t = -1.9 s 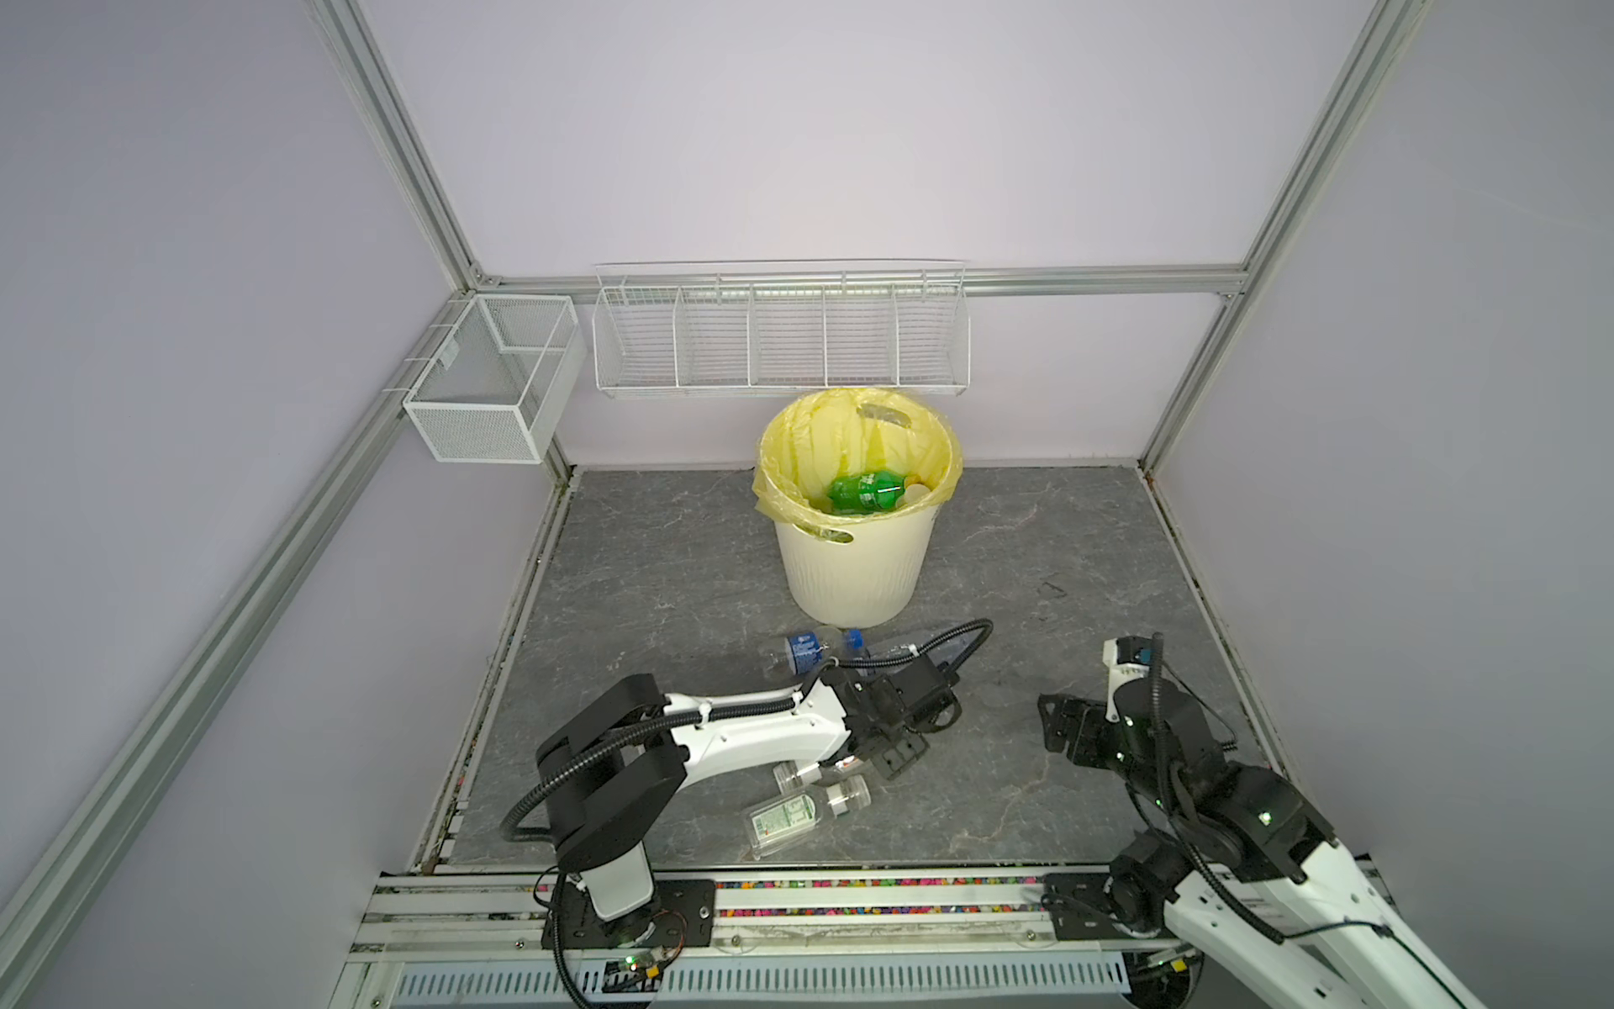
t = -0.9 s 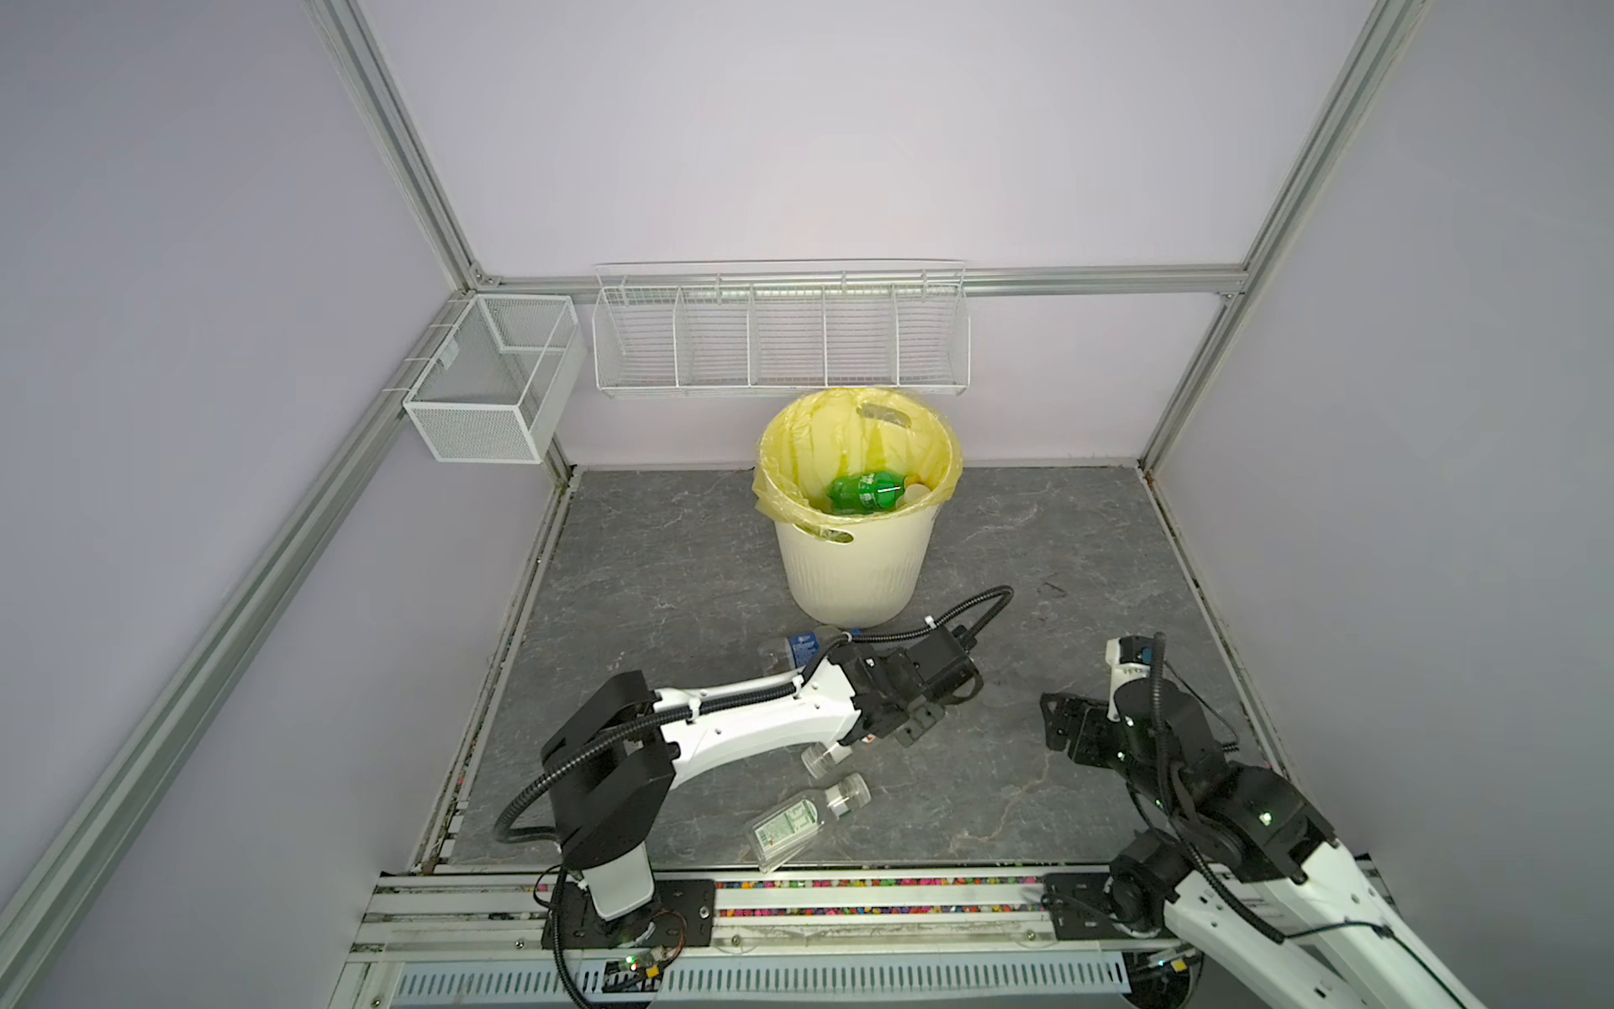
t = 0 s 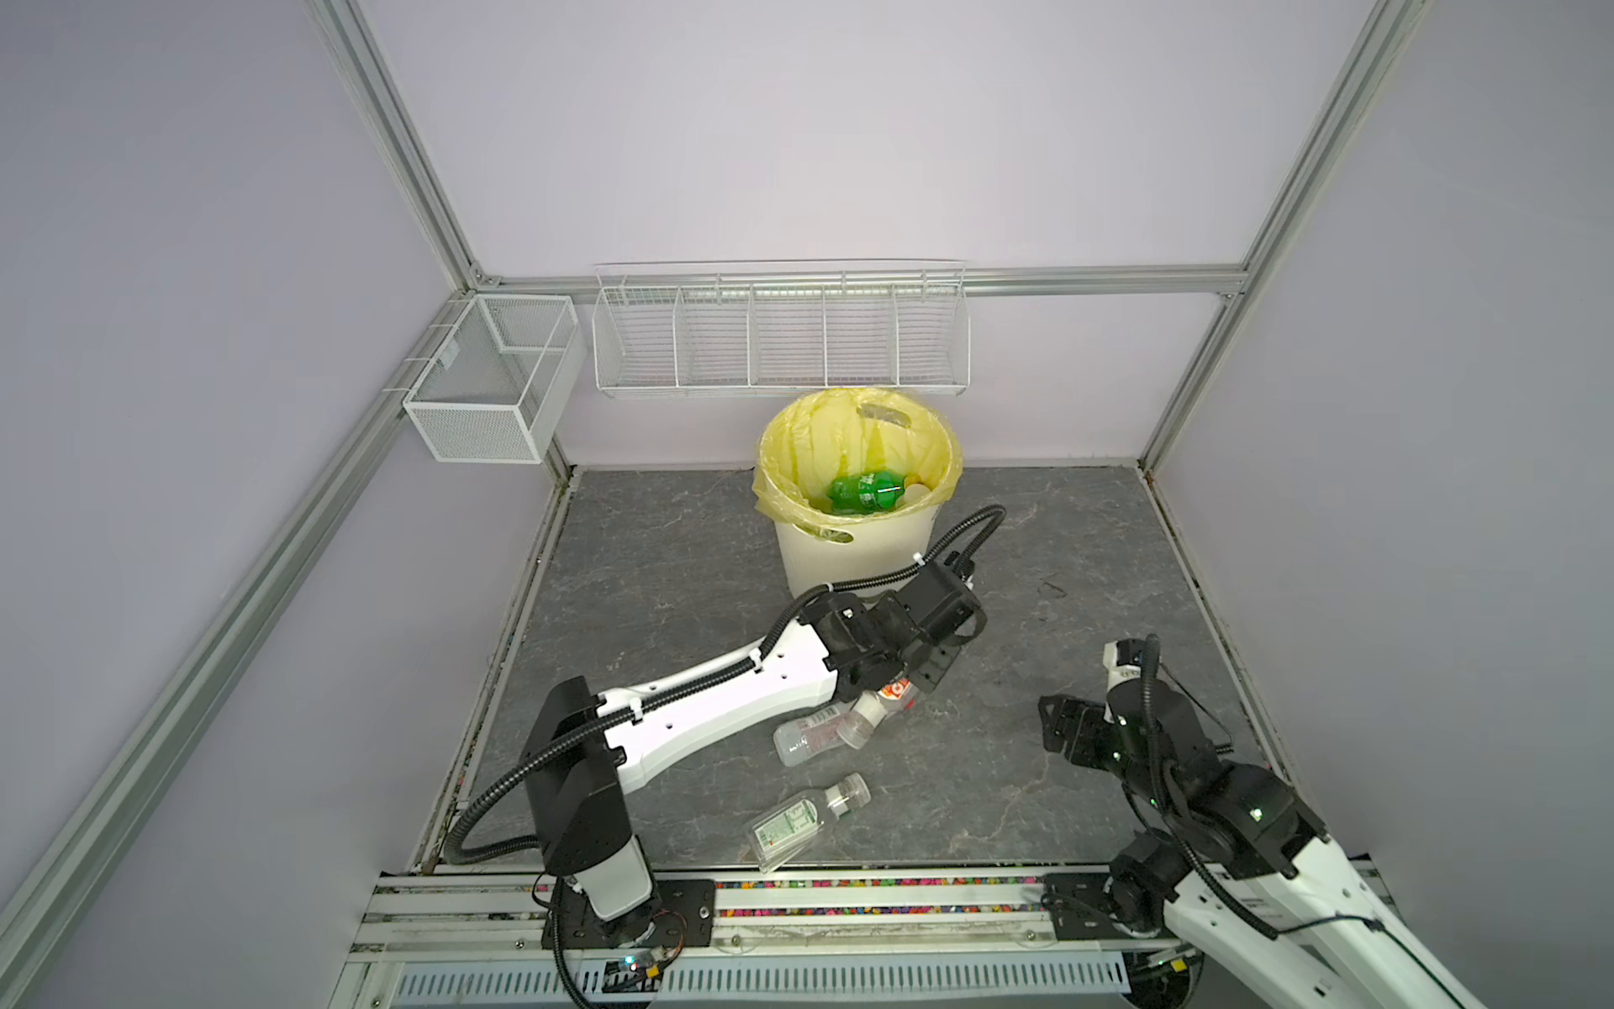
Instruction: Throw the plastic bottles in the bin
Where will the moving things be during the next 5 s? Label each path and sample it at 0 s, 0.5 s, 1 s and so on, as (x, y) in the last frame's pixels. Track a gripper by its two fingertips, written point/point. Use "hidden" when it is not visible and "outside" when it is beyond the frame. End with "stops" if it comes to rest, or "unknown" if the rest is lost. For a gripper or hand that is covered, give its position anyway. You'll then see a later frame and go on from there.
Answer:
red-label bottle with white cap: (895, 679) (873, 633) (817, 605) (757, 581) (724, 570) (751, 498) (857, 429) (839, 470) (830, 492) stops
robot's left gripper: (912, 626)/(943, 649) (875, 579)/(910, 594) (809, 553)/(845, 558) (734, 545)/(767, 538) (661, 569)/(687, 552) (684, 470)/(700, 449) (792, 372)/(838, 331) (710, 368)/(766, 331) (701, 495)/(757, 464) (691, 560)/(750, 532) (679, 601)/(741, 578)
robot's right gripper: (1041, 702)/(1101, 713) (1038, 703)/(1097, 716) (1027, 699)/(1085, 712) (1018, 701)/(1076, 713) (1018, 699)/(1075, 712) (1017, 696)/(1075, 709) (1021, 696)/(1077, 709) (1018, 695)/(1075, 708) (1006, 694)/(1061, 706) (992, 703)/(1044, 722) (961, 729)/(1015, 753)

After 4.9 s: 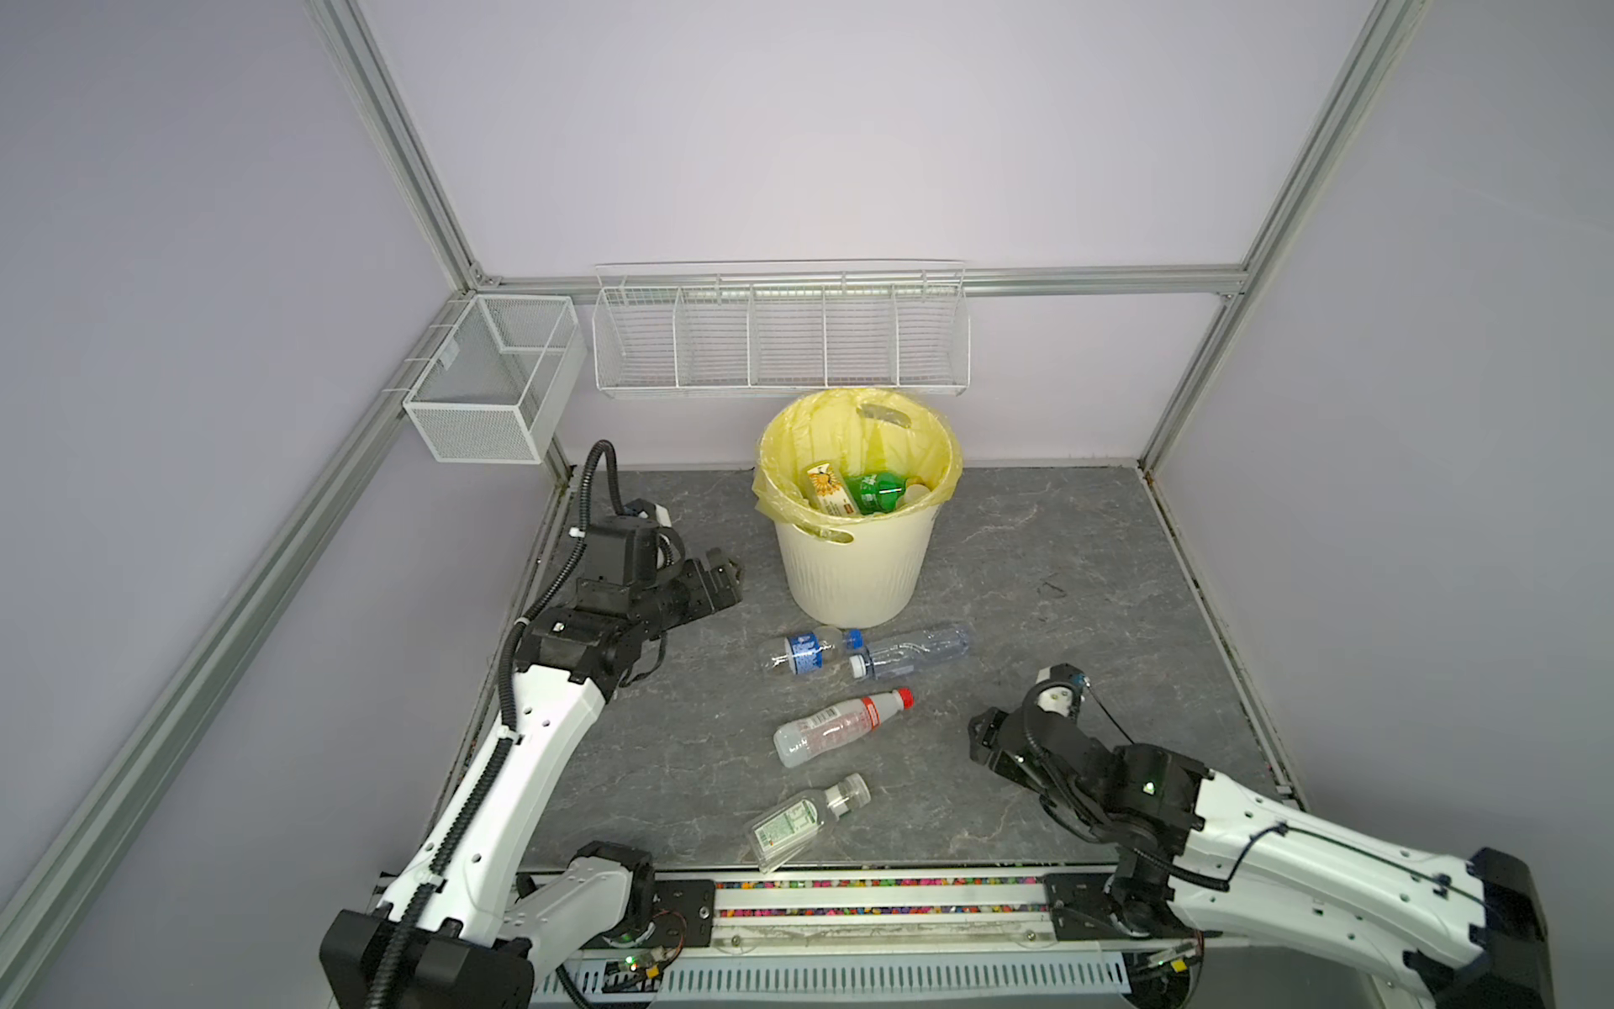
square bottle with green-white label: (802, 820) (802, 820) (802, 820) (802, 820) (801, 827) (797, 842) (796, 846) (794, 842) (807, 838) (856, 813) (931, 754)
robot's left gripper: (679, 591)/(741, 567) (647, 621)/(713, 597) (631, 637)/(698, 611) stops
robot's right gripper: (971, 723)/(1023, 747) (916, 726)/(971, 754) (884, 743)/(938, 776) (837, 771)/(891, 805) (819, 781)/(872, 816) (805, 785)/(861, 824) (814, 783)/(858, 815) (820, 771)/(848, 795) (826, 764)/(846, 784) (874, 744)/(895, 764) (982, 683)/(1001, 706)

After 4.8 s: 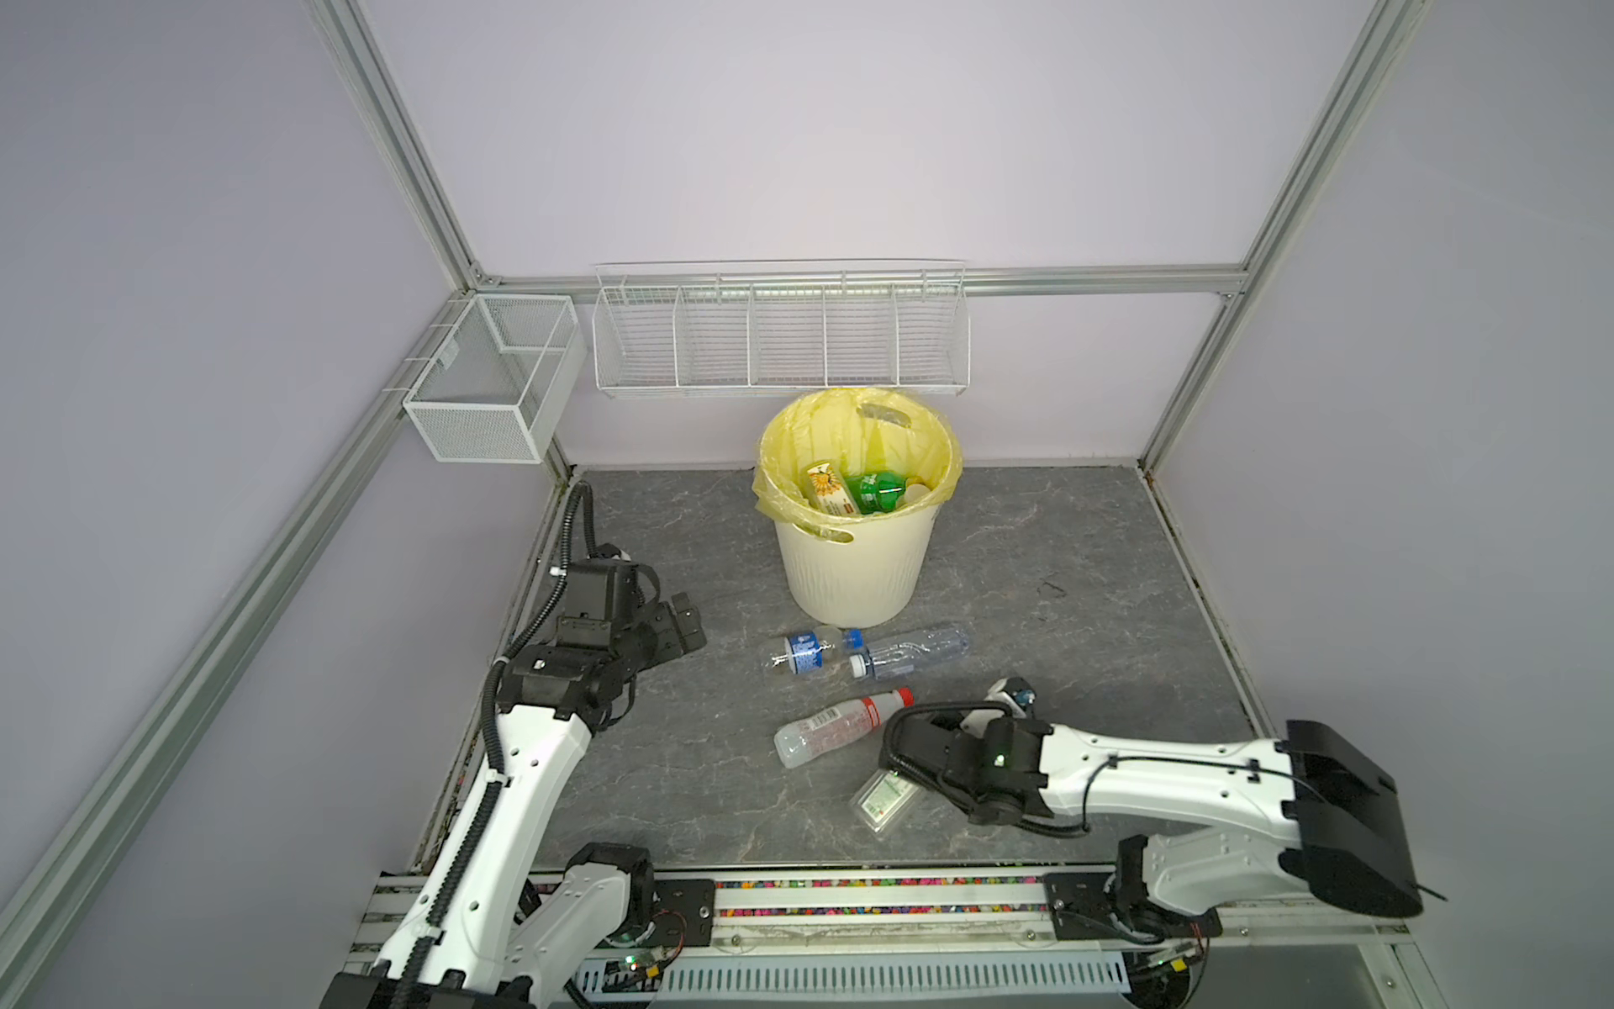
square bottle with green-white label: (895, 787) (973, 715) (1001, 674) (1012, 632) (1029, 615) (1021, 613) (905, 429) (855, 449) (819, 466) (807, 472) (807, 472)
robot's left gripper: (628, 641)/(696, 615) (633, 641)/(700, 616) (638, 641)/(704, 616) (642, 635)/(707, 611) (644, 631)/(709, 607) (645, 633)/(709, 608) (646, 633)/(710, 608) (653, 633)/(716, 609) (666, 630)/(727, 609) (710, 649)/(765, 634) (724, 671)/(782, 666)
robot's right gripper: (932, 719)/(952, 740) (1019, 651)/(1040, 673) (1012, 607)/(1036, 622) (1007, 545)/(1027, 556) (1034, 526)/(1052, 535) (1025, 521)/(1043, 531) (908, 331)/(932, 345) (901, 380)/(950, 396) (956, 505)/(1005, 513) (997, 598)/(1045, 605) (1003, 652)/(1053, 663)

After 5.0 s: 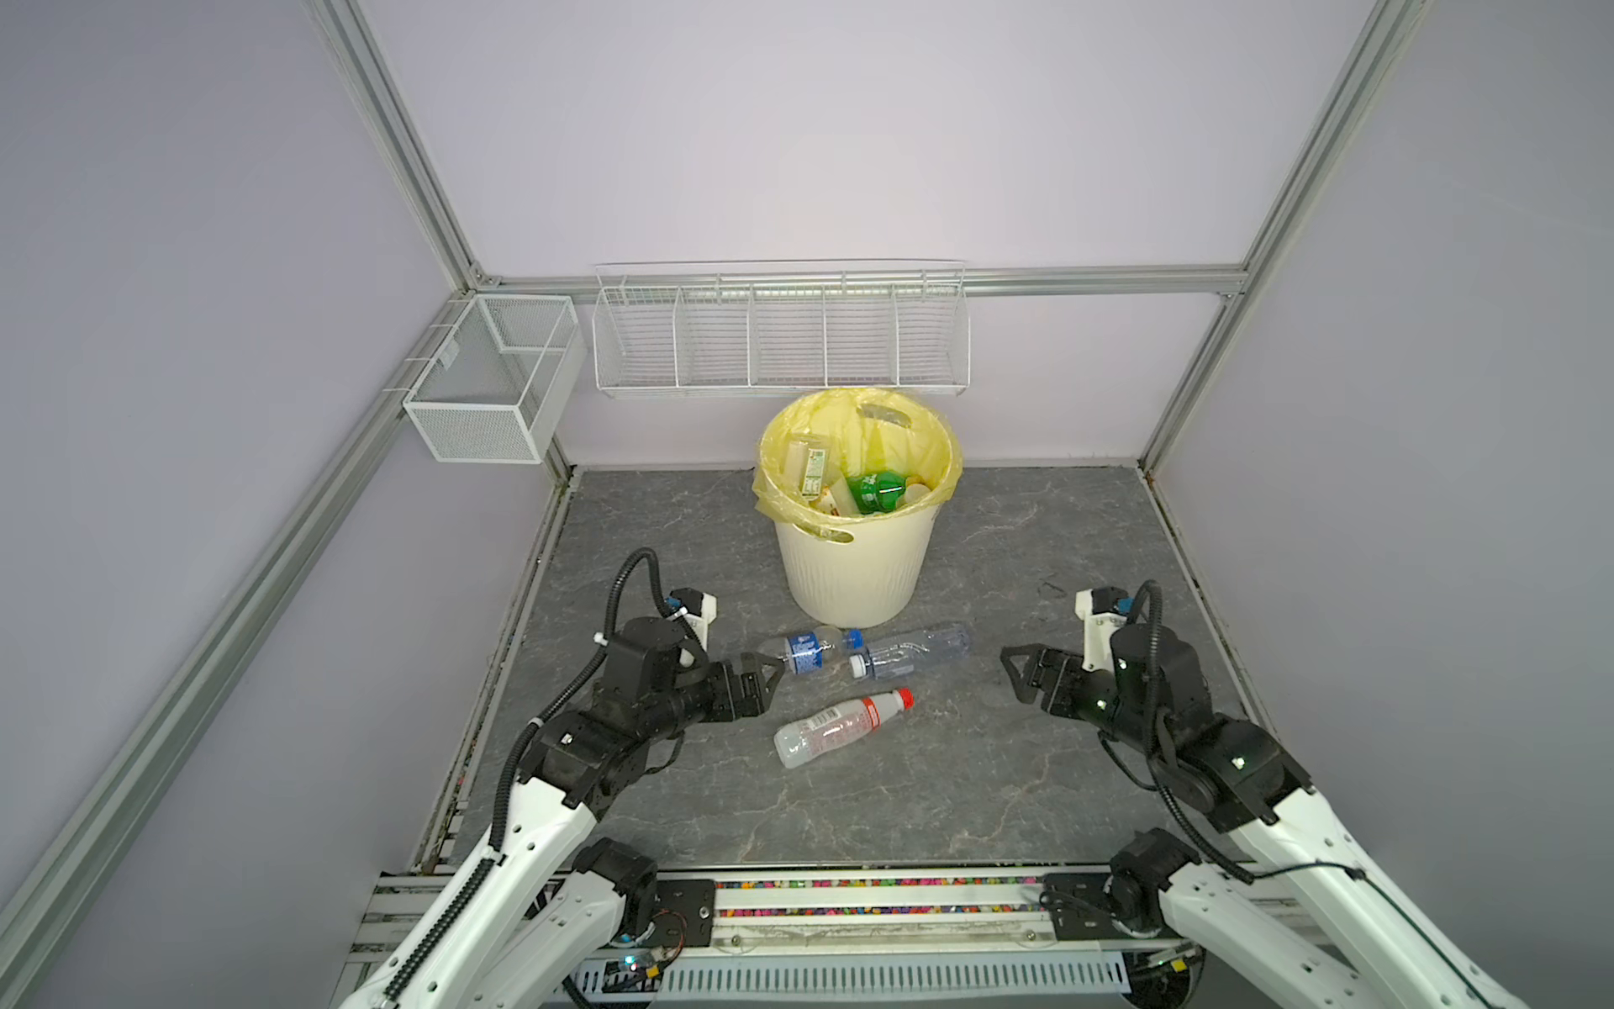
bottle with red cap: (840, 726) (840, 726) (840, 726) (842, 726) (847, 732) (852, 729) (850, 729) (851, 729) (854, 720) (859, 699) (860, 674)
robot's left gripper: (723, 671)/(781, 666) (755, 702)/(812, 703) (772, 710)/(832, 722) (781, 715)/(840, 733) (806, 729)/(865, 749) (809, 751)/(868, 770) (793, 766)/(849, 781) (798, 764)/(843, 775) (808, 763)/(840, 772) (811, 750)/(842, 759) (818, 712)/(849, 720)
robot's right gripper: (1003, 653)/(1052, 664) (995, 661)/(1043, 670) (996, 668)/(1044, 676) (998, 669)/(1046, 678) (997, 670)/(1046, 679) (1000, 673)/(1049, 682) (1009, 675)/(1058, 687) (1015, 676)/(1065, 688) (1015, 676)/(1065, 689) (1018, 683)/(1067, 698) (1021, 686)/(1069, 701)

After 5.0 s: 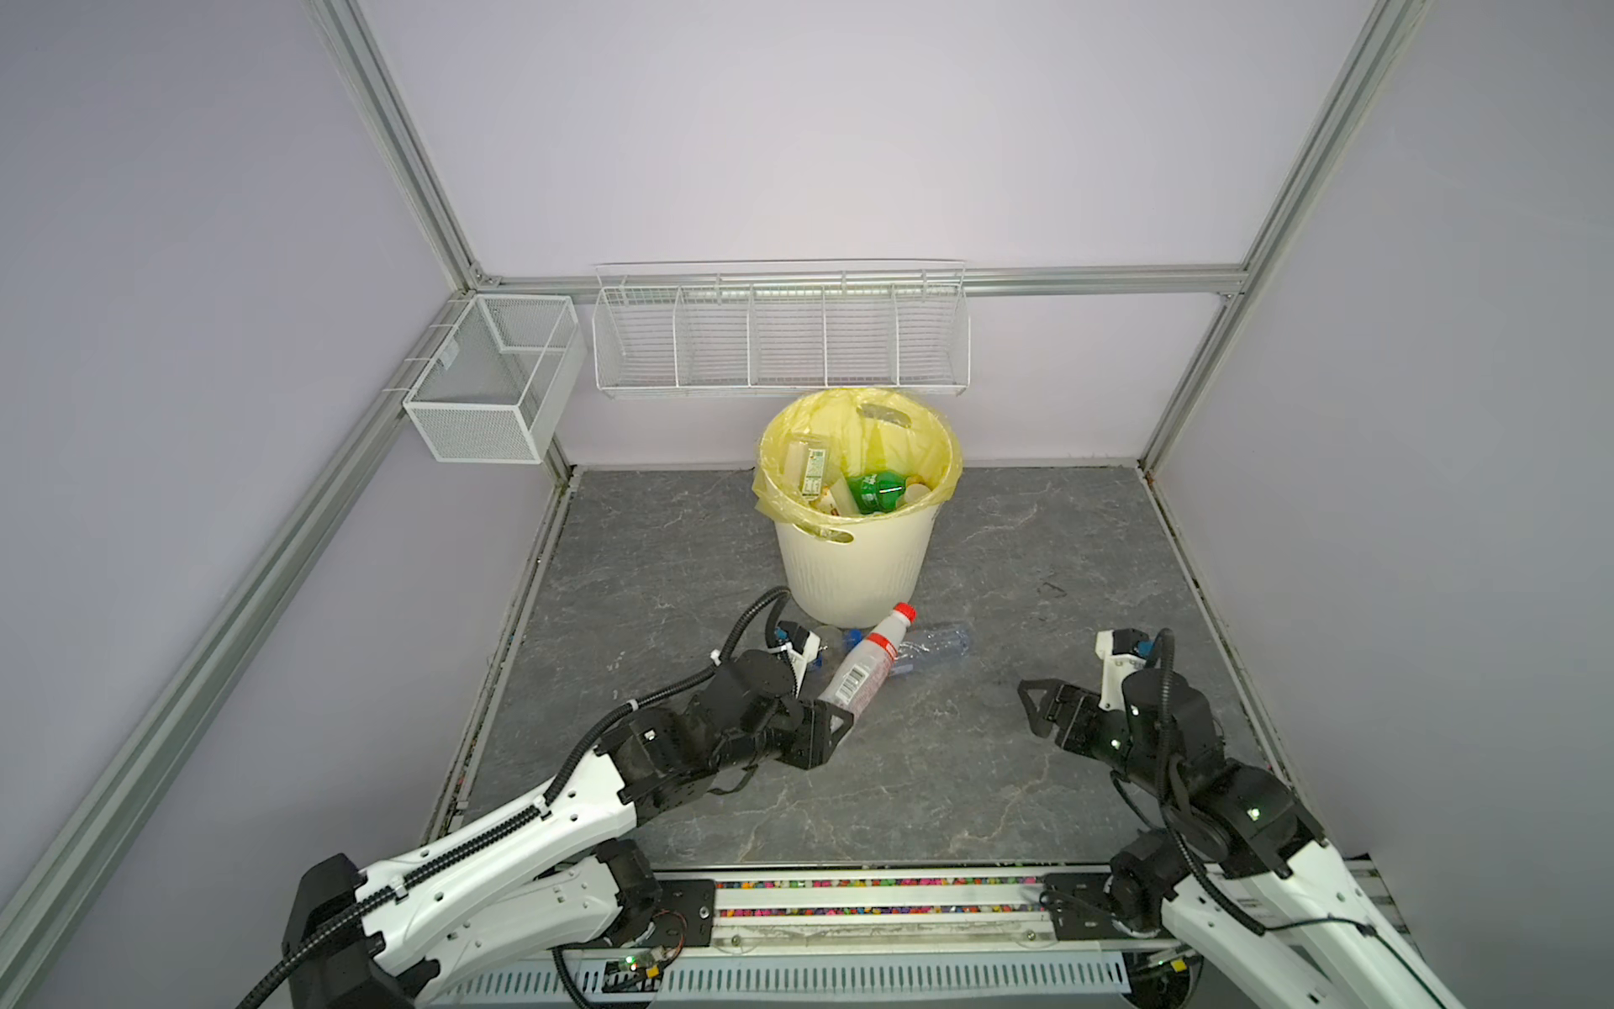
bottle with red cap: (860, 674) (840, 570) (804, 520) (787, 532) (880, 477) (868, 489) stops
robot's left gripper: (818, 712)/(849, 720) (800, 621)/(836, 625) (770, 567)/(805, 567) (751, 574)/(786, 577) (819, 463)/(887, 462) (737, 449)/(811, 443) (714, 519)/(781, 508) (701, 570)/(767, 557) (695, 605)/(759, 588) (682, 621)/(747, 603) (669, 641)/(734, 617)

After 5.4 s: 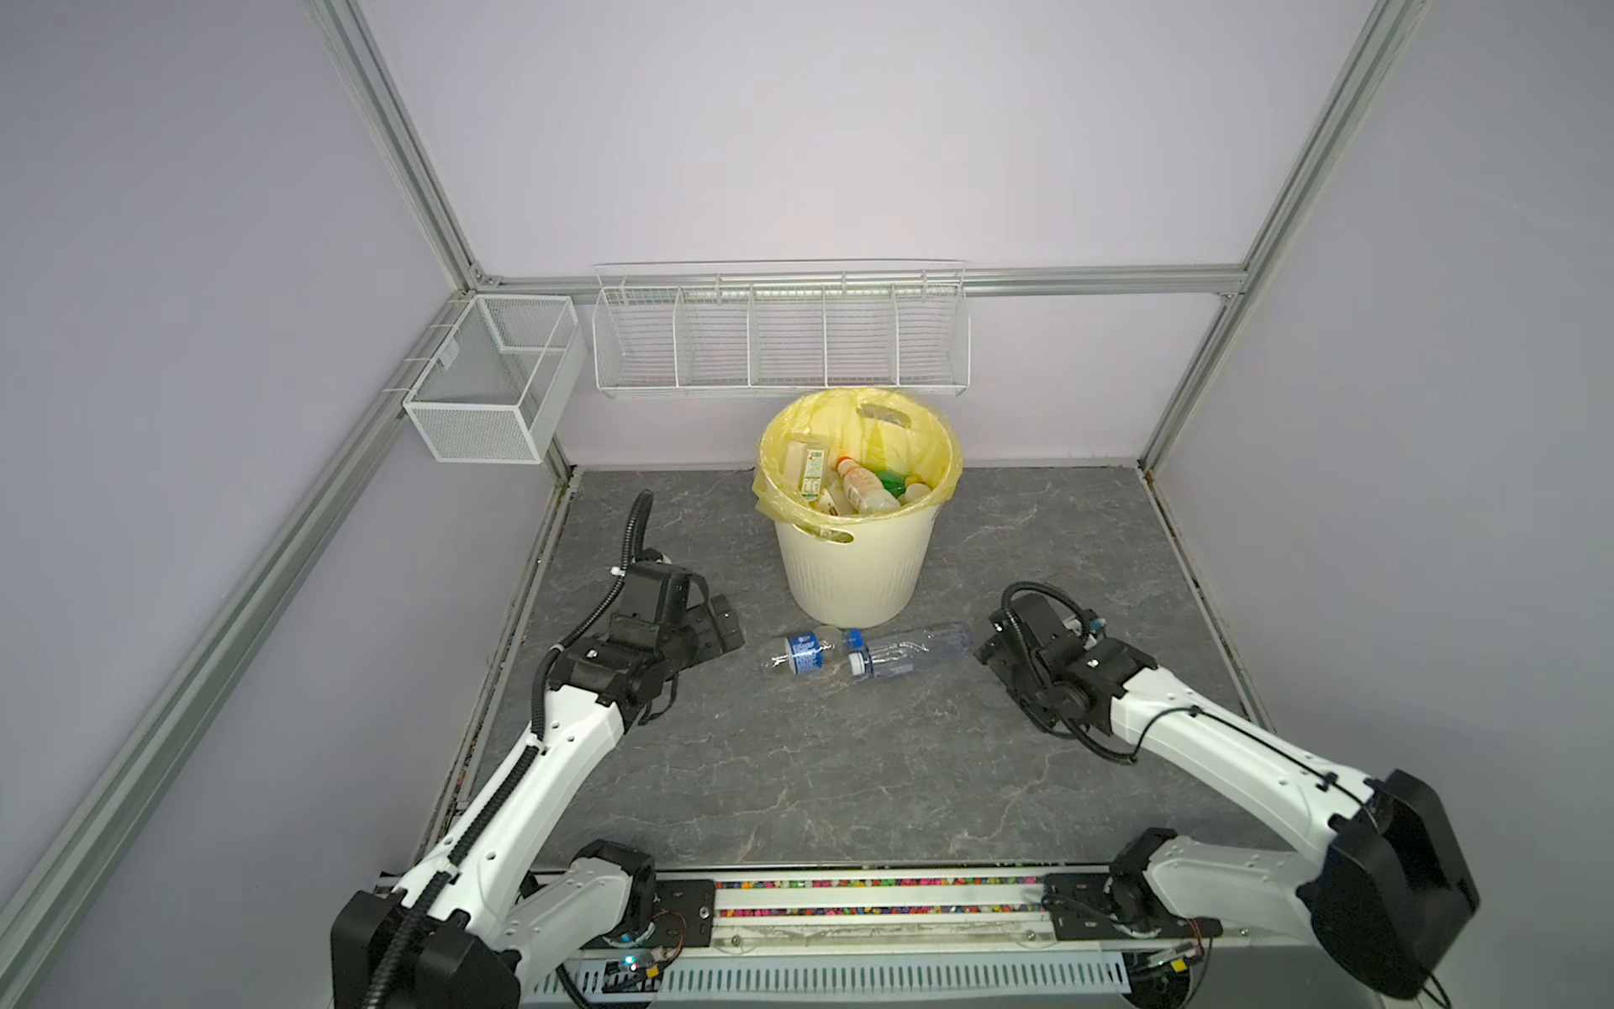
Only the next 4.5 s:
clear bluish bottle with white cap: (910, 651) (910, 651) (909, 650) (905, 648) (902, 648) (903, 658) (917, 668) (930, 660) (946, 610) (967, 567)
robot's right gripper: (990, 649)/(1030, 695) (931, 617)/(966, 663) (907, 611)/(940, 661) (896, 623)/(920, 660) (893, 628)/(911, 657) (887, 639)/(910, 665) (898, 649)/(924, 672) (906, 635)/(936, 651) (932, 587)/(961, 602) (955, 538)/(983, 554)

